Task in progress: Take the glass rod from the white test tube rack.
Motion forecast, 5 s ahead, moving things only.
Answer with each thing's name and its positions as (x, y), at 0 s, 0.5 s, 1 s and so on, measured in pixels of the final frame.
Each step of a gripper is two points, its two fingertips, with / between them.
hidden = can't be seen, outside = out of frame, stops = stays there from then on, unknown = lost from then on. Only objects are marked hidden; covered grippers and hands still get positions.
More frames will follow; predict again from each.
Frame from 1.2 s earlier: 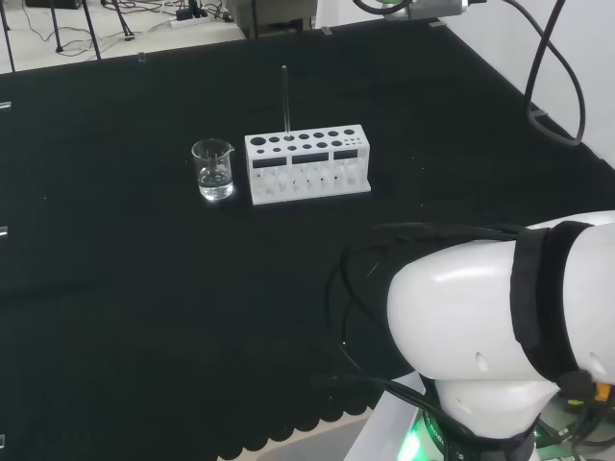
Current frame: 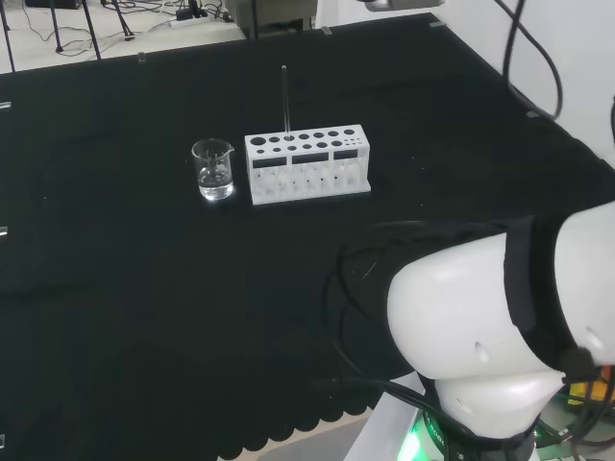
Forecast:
robot gripper with white fingertips: outside outside outside outside outside (267, 44)/(260, 34) (274, 68)/(267, 57) (280, 87)/(274, 76) (282, 86)/(277, 76) (281, 85)/(277, 75) (281, 97)/(276, 88)

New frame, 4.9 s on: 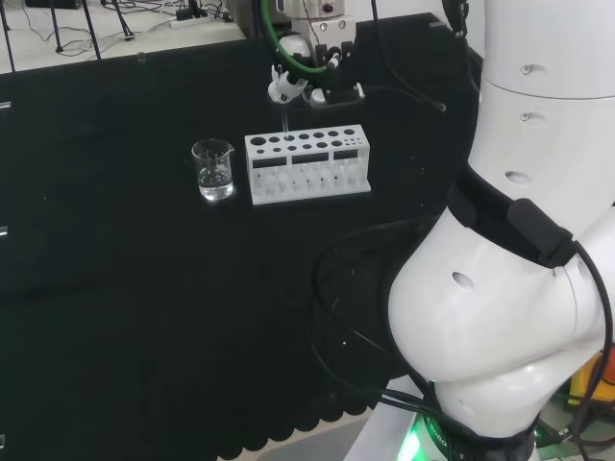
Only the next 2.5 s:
clear glass rod: (285, 123) (285, 123) (285, 122) (286, 101) (283, 73) (281, 56)
robot gripper with white fingertips: (281, 98)/(276, 89) (281, 92)/(277, 84) (281, 86)/(279, 80) (281, 64)/(279, 57) (279, 36)/(277, 29) (278, 20)/(276, 13)

